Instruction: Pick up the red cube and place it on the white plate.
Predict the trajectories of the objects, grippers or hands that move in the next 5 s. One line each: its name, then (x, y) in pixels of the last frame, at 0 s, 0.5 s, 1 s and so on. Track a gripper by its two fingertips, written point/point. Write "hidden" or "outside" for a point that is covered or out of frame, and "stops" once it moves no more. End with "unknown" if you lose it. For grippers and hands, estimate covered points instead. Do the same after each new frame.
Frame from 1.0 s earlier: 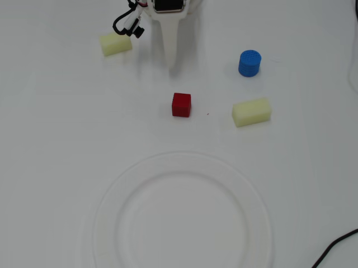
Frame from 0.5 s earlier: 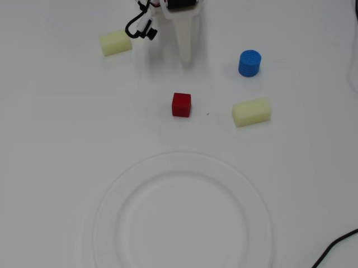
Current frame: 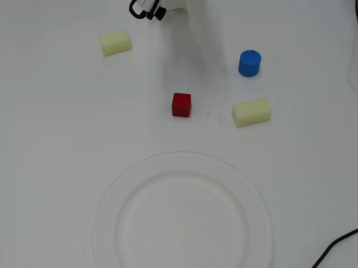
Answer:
red cube: (181, 105) (181, 105) (181, 105) (180, 95) (182, 88) (193, 136) (196, 177) (196, 194) stops
gripper: (202, 33)/(202, 33) (193, 63)/(197, 85) (178, 85)/(180, 111) (183, 90)/(185, 101) (184, 86)/(184, 86) (192, 136)/(193, 138) (196, 153)/(198, 167) (191, 93)/(193, 116) (159, 44)/(156, 62) (173, 52)/(174, 60) (175, 55)/(175, 55)

